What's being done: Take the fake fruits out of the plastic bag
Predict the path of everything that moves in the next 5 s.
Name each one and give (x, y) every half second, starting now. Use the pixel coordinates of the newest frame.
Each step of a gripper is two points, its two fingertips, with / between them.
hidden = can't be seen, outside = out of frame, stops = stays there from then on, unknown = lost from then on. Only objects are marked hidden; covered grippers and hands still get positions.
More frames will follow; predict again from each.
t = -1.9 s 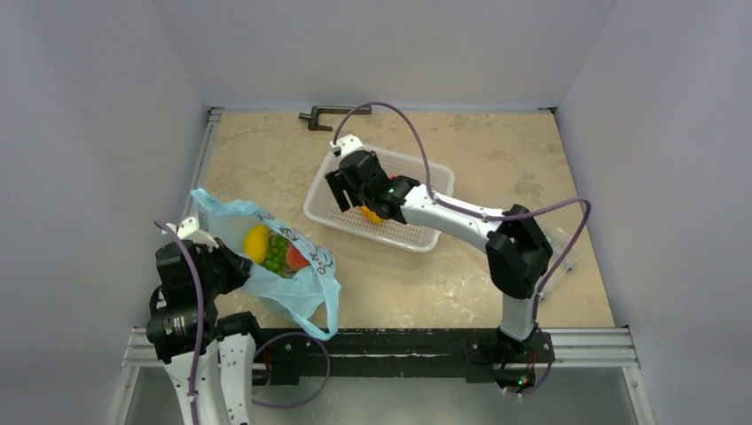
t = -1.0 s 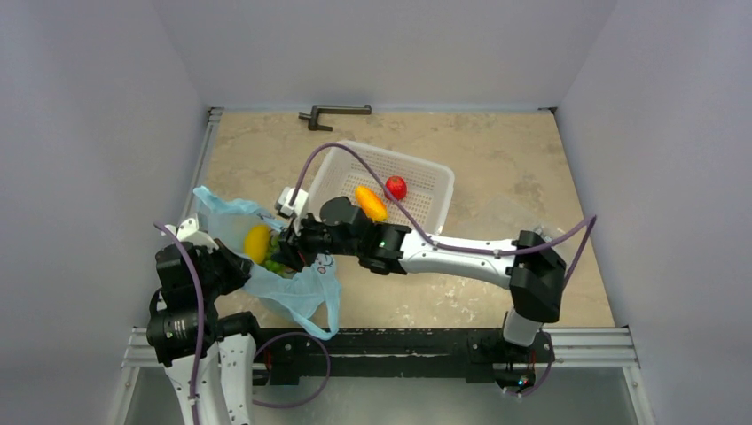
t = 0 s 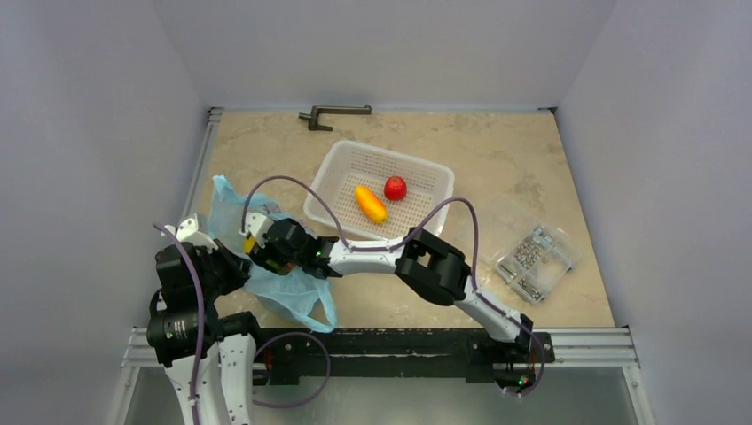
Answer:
yellow mango: (254, 244) (252, 245) (255, 246) (256, 243) (259, 245) hidden (266, 229) stops
robot's left gripper: (249, 262)/(249, 262) (249, 262)/(249, 262) (249, 262)/(249, 262) (249, 262)/(249, 262) (249, 257)/(249, 257) (244, 218)/(244, 218) (253, 234)/(253, 234) (251, 269)/(269, 257) (264, 275)/(264, 275) stops
robot's right gripper: (257, 260)/(273, 232) (261, 250)/(266, 241) (255, 237)/(255, 237) (257, 245)/(257, 245) (296, 278)/(297, 276) (283, 270)/(283, 270) (280, 258)/(280, 258) (300, 280)/(301, 279) (275, 262)/(287, 248) (280, 265)/(299, 241) (284, 262)/(298, 241)

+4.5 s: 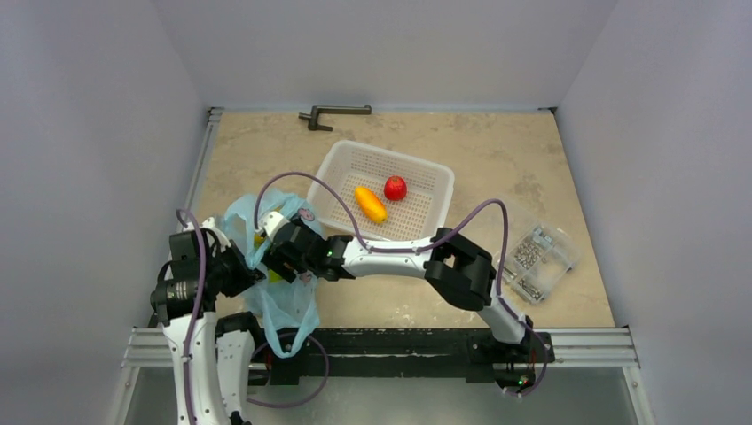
peach: hidden hidden hidden (287, 256) (291, 266) (318, 245) (369, 196) hidden (392, 210) hidden (385, 220)
robot's right gripper: (281, 265)/(300, 240) (284, 261)/(298, 242) (269, 256)/(285, 234) (275, 267)/(288, 245) (286, 277)/(295, 256) (308, 268)/(311, 243) (363, 187)/(386, 179) (388, 202)/(410, 195) (381, 202)/(410, 193) (340, 216)/(365, 198) (297, 278)/(303, 265)

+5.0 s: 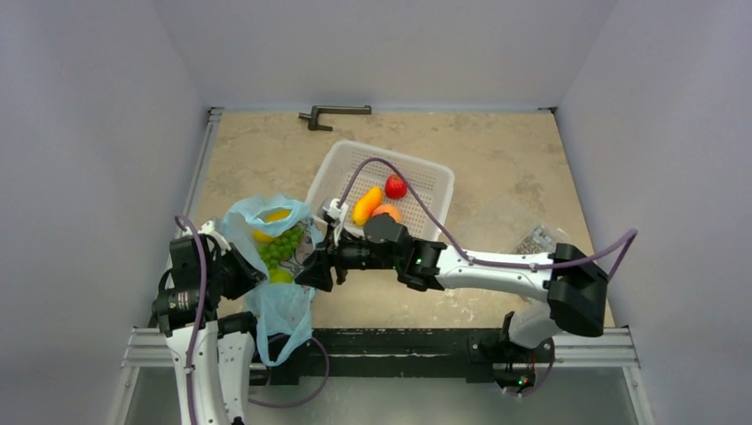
green grape bunch: (280, 248) (276, 249) (276, 255) hidden (284, 237) hidden (277, 244) (279, 253) (330, 232) (405, 204) hidden
robot's right gripper: (296, 278)/(302, 265) (274, 255)/(277, 252) (274, 257)/(289, 245) (264, 258)/(288, 237) (268, 248)/(273, 244) (281, 241)/(281, 241) (276, 240)/(276, 240) (279, 262)/(279, 262) (335, 224)/(335, 224) (388, 192)/(388, 192) (413, 210)/(413, 210)

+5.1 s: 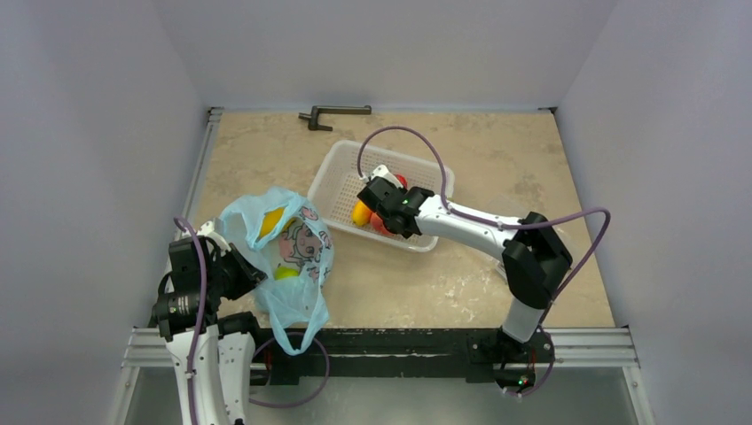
green pear: (286, 274) (286, 274) (286, 274) hidden (289, 274) hidden hidden (280, 267) hidden (291, 251) (300, 229)
yellow mango: (274, 222) (274, 222) (273, 225) (271, 233) (272, 242) (272, 244) (273, 247) hidden (269, 234) (267, 237) (265, 240)
robot's left gripper: (265, 275)/(265, 275) (265, 275)/(265, 275) (271, 268)/(271, 268) (272, 248)/(272, 248) (279, 276)/(279, 276) (277, 276)/(277, 276) (277, 278)/(277, 278) (276, 281)/(276, 281) (276, 276)/(276, 276) stops
robot's right gripper: (415, 212)/(415, 212) (404, 223)/(416, 210) (330, 235)/(342, 216) (300, 257)/(304, 249) (287, 267)/(293, 257) (279, 267)/(286, 256) (282, 286)/(289, 261) (286, 294)/(295, 266) (287, 290)/(294, 272) (295, 266)/(306, 248) (297, 252)/(309, 235)

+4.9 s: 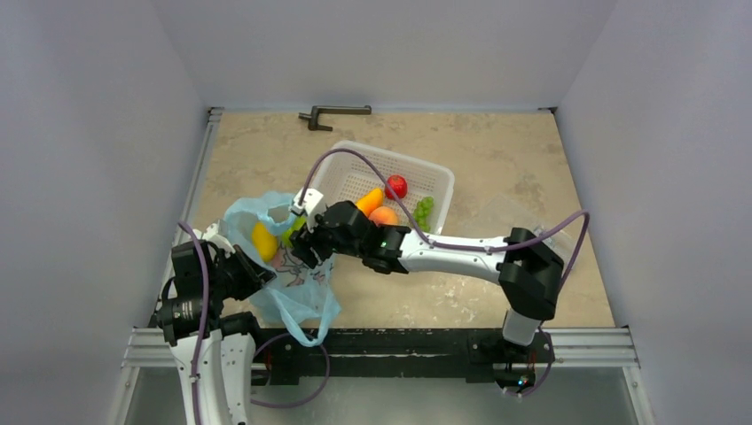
green pear: (295, 232) (336, 207) (350, 172) hidden hidden hidden (351, 186) stops
robot's left gripper: (274, 274)/(274, 274) (268, 276)/(268, 276) (268, 275)/(268, 275) (268, 275)/(268, 275) (268, 275)/(268, 275) (268, 275)/(268, 275) (268, 275)/(268, 275) (268, 275)/(268, 275) (278, 255)/(278, 255) (274, 286)/(274, 286) (274, 286)/(274, 286)
robot's right gripper: (293, 250)/(305, 233) (327, 227)/(343, 210) (344, 185)/(363, 176) (352, 194)/(369, 186) (343, 197)/(368, 184) (340, 203)/(363, 190) (301, 277)/(304, 257) (272, 259)/(279, 250) (291, 242)/(304, 234) (258, 245)/(278, 227) (247, 264)/(268, 240)

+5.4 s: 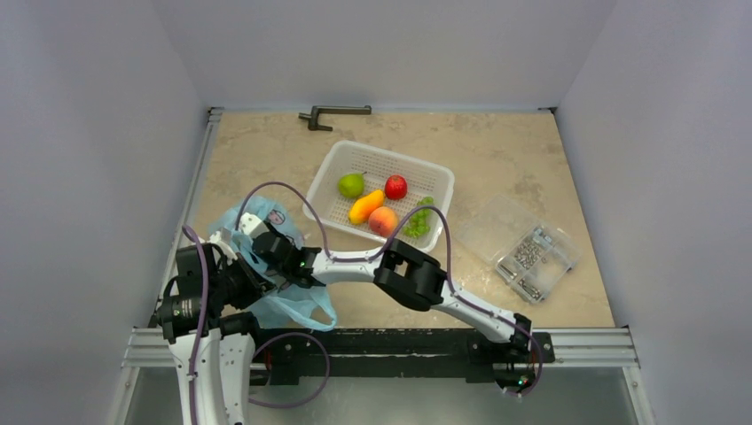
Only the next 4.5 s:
light blue plastic bag: (270, 264) (273, 267) (275, 265) (266, 250) (248, 232) stops
yellow mango: hidden hidden (269, 235) (292, 231) (331, 208) (335, 201) (340, 206) (347, 214) stops
robot's left gripper: (275, 286)/(275, 286) (274, 286)/(274, 286) (268, 278)/(268, 278) (259, 260)/(259, 260) (237, 243)/(248, 236) (229, 251)/(258, 233) (264, 250)/(290, 239) (262, 238)/(289, 231) (245, 226)/(273, 224) (233, 230)/(262, 230)
robot's right gripper: (247, 255)/(264, 236) (255, 248)/(265, 235) (271, 257)/(281, 242) (297, 254)/(307, 239) (342, 225)/(356, 213) (341, 219)/(354, 209) (342, 221)/(355, 213) (338, 212)/(363, 196) (384, 186)/(419, 167) (480, 164)/(522, 157)

